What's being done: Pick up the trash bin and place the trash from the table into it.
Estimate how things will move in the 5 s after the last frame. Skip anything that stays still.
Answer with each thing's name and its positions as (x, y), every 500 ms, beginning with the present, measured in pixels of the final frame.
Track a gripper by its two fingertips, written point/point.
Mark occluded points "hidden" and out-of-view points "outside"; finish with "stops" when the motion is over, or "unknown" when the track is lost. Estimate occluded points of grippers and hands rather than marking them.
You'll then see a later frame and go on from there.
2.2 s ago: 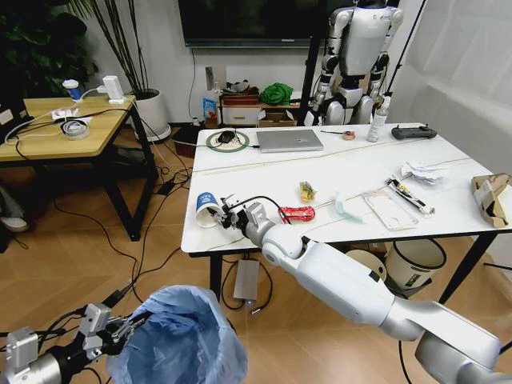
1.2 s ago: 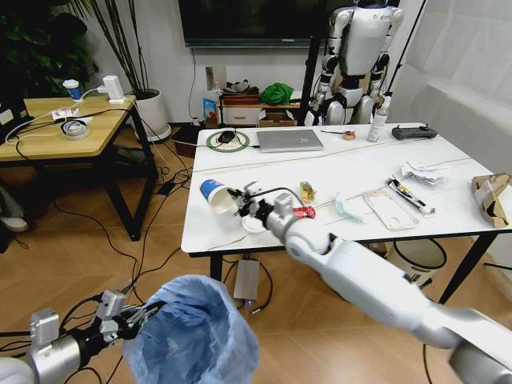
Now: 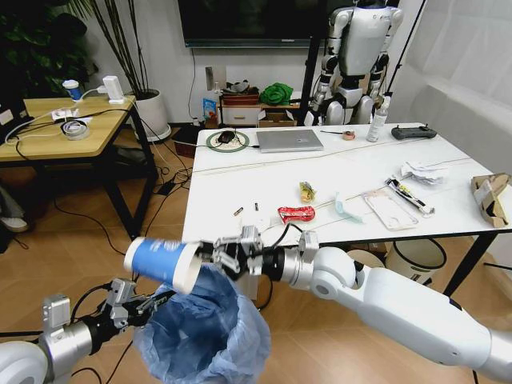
blue and white paper cup: (163, 262) (174, 292) (192, 311) (209, 341) stops
white cup lid: (255, 222) (255, 222) (255, 222) (255, 222) (255, 222) (255, 222) (255, 222) (255, 222) (255, 222) (257, 220) (244, 208)
robot's right gripper: (190, 243)/(190, 243) (197, 274)/(197, 274) (201, 267)/(200, 277) (209, 243)/(205, 274) (248, 189)/(226, 209) (258, 205)/(235, 217) (257, 215)/(235, 228) (259, 217)/(237, 231) (254, 222)/(241, 230) (249, 227)/(248, 227) (248, 221)/(247, 222)

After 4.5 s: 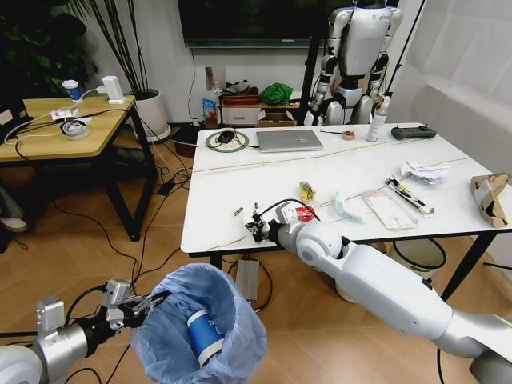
trash bin with blue liner: (198, 326) (200, 326) (201, 326) (201, 324) (201, 323) (199, 323) (188, 324) (190, 323) stops
blue and white paper cup: (206, 339) (208, 339) (209, 338) (209, 337) (209, 335) (208, 332) (197, 330) stops
white cup lid: (257, 220) (244, 208) (221, 206) (174, 248) (188, 290) (195, 346) (184, 342) stops
robot's left gripper: (168, 291)/(168, 291) (169, 291)/(169, 291) (170, 291)/(170, 291) (169, 289)/(170, 289) (169, 286)/(169, 287) (168, 288)/(168, 288) (156, 287)/(157, 287) stops
robot's right gripper: (249, 227)/(248, 227) (248, 221)/(247, 222) (211, 201)/(211, 201) (174, 265)/(174, 266) (192, 299)/(193, 305) (202, 248)/(198, 276) (238, 191)/(215, 209) (268, 199)/(245, 210) (264, 202)/(241, 212) (265, 204)/(243, 214) (261, 206)/(247, 212)

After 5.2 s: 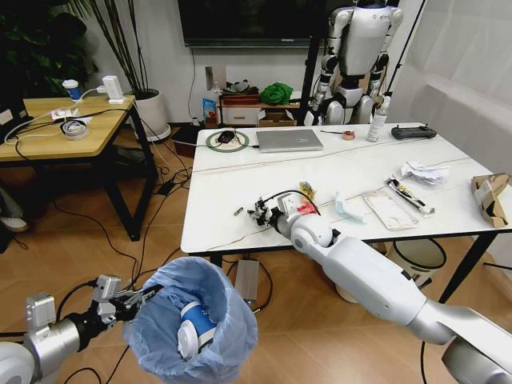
small black battery: (256, 207) (225, 217) (194, 227) (174, 255) hidden hidden hidden hidden hidden hidden hidden
small black and copper battery: (238, 211) (238, 211) (238, 211) (238, 211) (238, 211) hidden hidden hidden (241, 210) (249, 207) hidden
robot's right gripper: (259, 208)/(250, 212) (259, 211)/(258, 211) (221, 191)/(221, 191) (184, 262)/(184, 262) (194, 260)/(194, 277) (237, 188)/(213, 202) (243, 197)/(216, 205) (259, 201)/(234, 211) (262, 203)/(238, 213) (275, 201)/(251, 210) (268, 196)/(244, 204)

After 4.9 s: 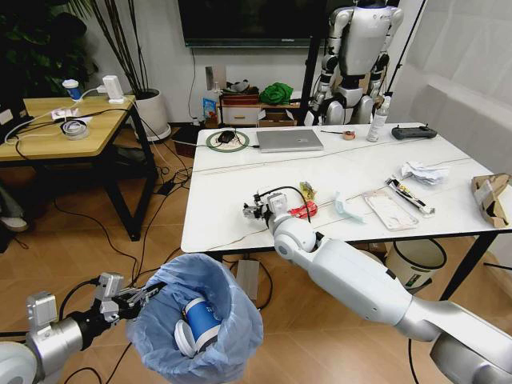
small black and copper battery: hidden hidden (254, 205) (253, 205) (243, 198) (217, 208) (184, 259) (186, 313) (191, 337) (192, 339) (194, 340)
robot's right gripper: (270, 196)/(246, 204) (272, 200)/(248, 207) (266, 203)/(247, 210) (262, 207)/(255, 210) (251, 208)/(250, 208) (215, 198)/(215, 198) (192, 268)/(192, 269) (192, 279)/(190, 294) (210, 223)/(200, 256) (283, 188)/(260, 205) (319, 210)/(293, 216)

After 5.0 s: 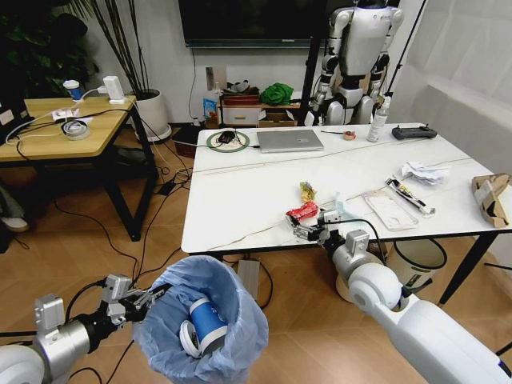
trash bin with blue liner: (200, 321) (201, 320) (201, 320) (201, 320) (201, 319) (199, 318) (198, 318) (200, 318) (209, 315) (207, 311) (205, 308)
blue and white paper cup: (208, 326) (208, 324) (208, 323) (209, 323) (209, 323) (207, 321) (206, 321) (208, 322) (216, 318) (214, 315) (213, 313)
white cup lid: (190, 338) (190, 337) (190, 337) (191, 337) (190, 336) (189, 335) (188, 334) (190, 336) (199, 332) (198, 329) (196, 326)
small black and copper battery: (194, 340) (194, 339) (194, 338) (195, 338) (194, 338) (193, 337) (192, 336) (194, 337) (203, 334) (202, 331) (201, 328)
crushed red can: (302, 212) (302, 212) (303, 210) (306, 208) (306, 209) (305, 209) (308, 209) (309, 203) (285, 183) (224, 196) (197, 238)
robot's left gripper: (168, 283)/(168, 283) (168, 283)/(168, 283) (168, 282)/(168, 282) (169, 282)/(169, 282) (169, 281)/(169, 282) (166, 280)/(166, 280) (166, 280)/(166, 280) (167, 281)/(167, 281) (175, 278)/(175, 278) (173, 275)/(173, 275) (171, 273)/(171, 273)
robot's right gripper: (320, 212)/(293, 218) (318, 216)/(292, 223) (326, 216)/(300, 224) (339, 210)/(313, 216) (323, 209)/(297, 214) (322, 212)/(297, 216) (315, 215)/(301, 217) (314, 210)/(303, 212) (293, 190)/(283, 195) (235, 195)/(228, 209) (206, 245)/(203, 266)

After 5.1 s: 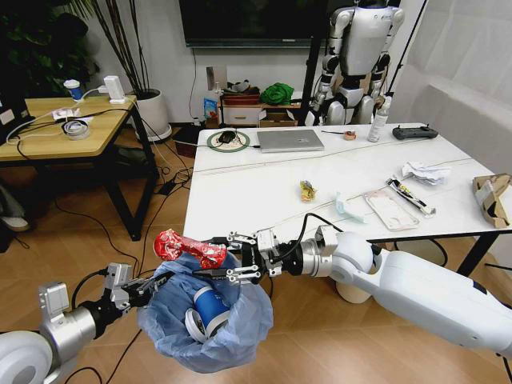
crushed red can: (190, 250) (199, 285) (201, 291) stops
yellow snack wrapper: (307, 192) (307, 192) (307, 192) (307, 192) (307, 192) (305, 190) (295, 185) (252, 193) (181, 231) (196, 266) (219, 284)
robot's right gripper: (202, 249)/(201, 271) (207, 251)/(205, 281) (220, 208)/(210, 246) (296, 168)/(272, 175) (320, 182)/(296, 186) (314, 188)/(300, 190) (307, 191)/(305, 191) (268, 174)/(268, 174) (186, 234)/(186, 235) (195, 242)/(194, 252) (210, 210)/(203, 239)

